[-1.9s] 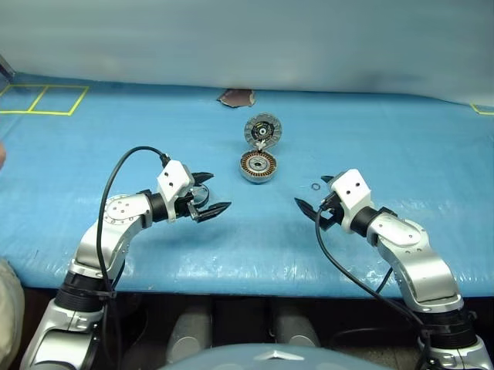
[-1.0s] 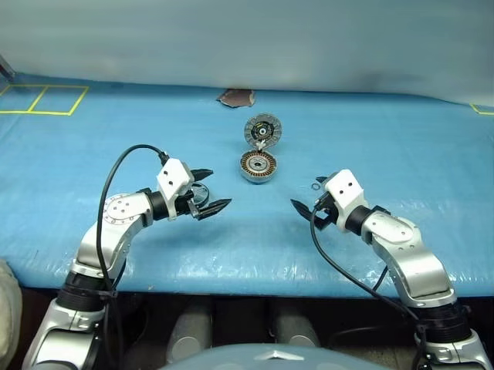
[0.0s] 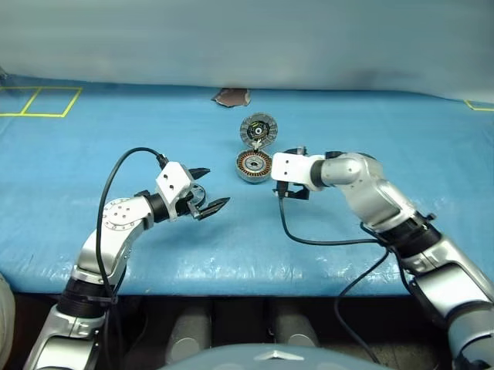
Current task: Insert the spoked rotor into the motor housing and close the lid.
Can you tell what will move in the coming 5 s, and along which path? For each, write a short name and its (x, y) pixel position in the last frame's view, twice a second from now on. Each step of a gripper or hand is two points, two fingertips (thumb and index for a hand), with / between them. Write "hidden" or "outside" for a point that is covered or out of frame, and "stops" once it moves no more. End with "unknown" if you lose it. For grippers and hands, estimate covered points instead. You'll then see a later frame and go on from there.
motor housing with copper coils: (254, 166) (254, 166) (250, 166) (249, 175) (247, 189) (244, 197) (240, 205) (234, 211) stops
round motor lid with circuit board: (259, 130) (259, 130) (254, 131) (255, 139) (257, 153) (255, 161) (246, 167) (233, 172) stops
left gripper: (211, 170)/(230, 198) (205, 180)/(226, 207) (198, 181)/(220, 207) (197, 178)/(219, 205) (201, 175)/(222, 202) (202, 176)/(223, 203) (203, 176)/(223, 203) (204, 176)/(224, 203) (209, 179)/(225, 210) (214, 184)/(226, 218) (216, 186)/(227, 221)
right gripper: (273, 190)/(283, 158) (255, 187)/(259, 156) (251, 181)/(254, 157) (250, 188)/(253, 165) (248, 204)/(251, 179) (244, 214)/(247, 188) (233, 216)/(242, 189) (218, 216)/(236, 186) (248, 204)/(264, 185) (289, 189)/(300, 185) (301, 185)/(308, 185)
human hand: outside outside outside outside outside outside outside outside outside (2, 124)/(23, 131) (3, 113)/(31, 138)

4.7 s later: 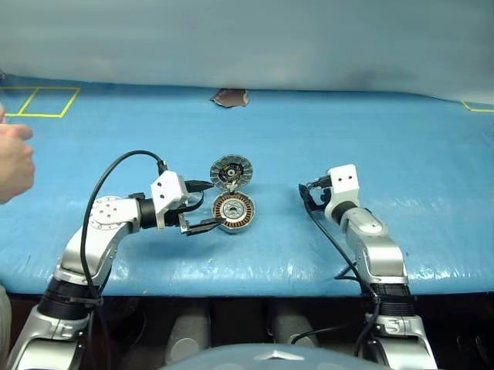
small metal washer: (310, 187) (310, 187) (299, 190) (245, 206) (233, 208) stops
left gripper: (215, 185)/(226, 220) (217, 186)/(228, 222) (220, 189)/(230, 225) (222, 196)/(234, 232) (215, 205)/(226, 240) (211, 204)/(223, 238) (210, 202)/(221, 236) stops
right gripper: (299, 184)/(307, 184) (303, 186)/(308, 185) (296, 190)/(299, 188) (245, 206)/(253, 198) (234, 208)/(241, 201) (232, 208)/(239, 202) (231, 209)/(237, 203) (230, 210)/(235, 203) (225, 212)/(237, 200) (228, 208)/(235, 200) (229, 205)/(231, 202)
human hand: (2, 109)/(32, 133) (3, 116)/(31, 141) (4, 121)/(31, 147) outside outside outside outside outside outside outside outside

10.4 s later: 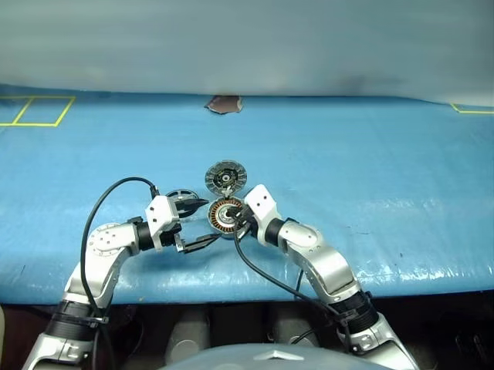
left gripper: (209, 201)/(222, 234) (208, 202)/(222, 234) (208, 203)/(221, 235) (207, 203)/(220, 235) (205, 200)/(218, 233) stops

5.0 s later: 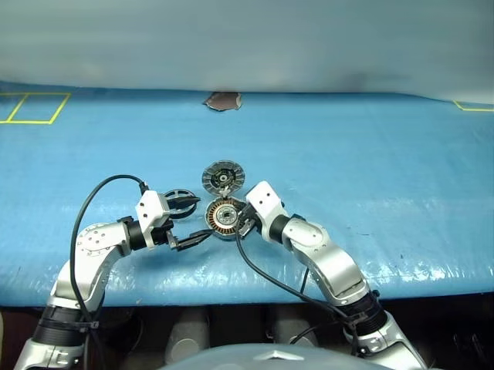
left gripper: (201, 199)/(215, 230) (201, 199)/(215, 230) (202, 199)/(216, 230) (202, 200)/(216, 231) (195, 198)/(210, 228) (175, 186)/(193, 211) (164, 179)/(180, 200) (168, 179)/(179, 200) (171, 191)/(178, 209) (168, 201)/(175, 217) (167, 208)/(176, 219)
right gripper: (234, 207)/(236, 204) (229, 209)/(231, 206) (225, 212)/(227, 209) (222, 210)/(224, 206) (216, 201)/(219, 197) (224, 205)/(226, 202) (224, 208)/(226, 204) (222, 210)/(224, 207) (219, 213)/(221, 210) stops

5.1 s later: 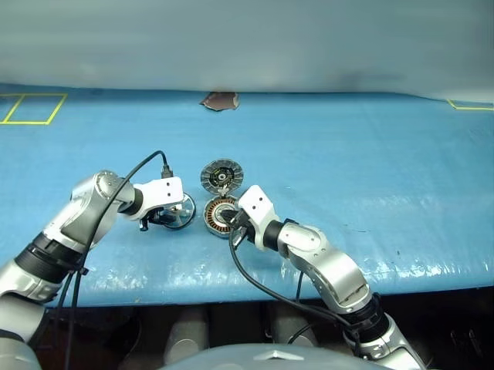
spoked rotor: (177, 211) (178, 211) (178, 210) (176, 210) (176, 211) (175, 212) (174, 212) (174, 211) (178, 204) (193, 205) (209, 205)
left gripper: (167, 210)/(177, 219) (169, 203)/(176, 216) (173, 197)/(175, 214) (169, 201)/(174, 217) (165, 203)/(172, 222) (170, 203)/(175, 224) (170, 205)/(175, 220) (170, 204)/(175, 219) (174, 197)/(178, 214) (190, 197)/(192, 214) (206, 198)/(206, 215)
right gripper: (220, 214)/(222, 211) (230, 208)/(232, 205) (240, 202)/(242, 199) (238, 199)/(241, 197) (235, 198)/(238, 196) (234, 199)/(236, 196) (233, 199)/(235, 197) (235, 202)/(237, 199) (242, 216)/(245, 213) (243, 219)/(245, 216) (243, 222)/(246, 219)

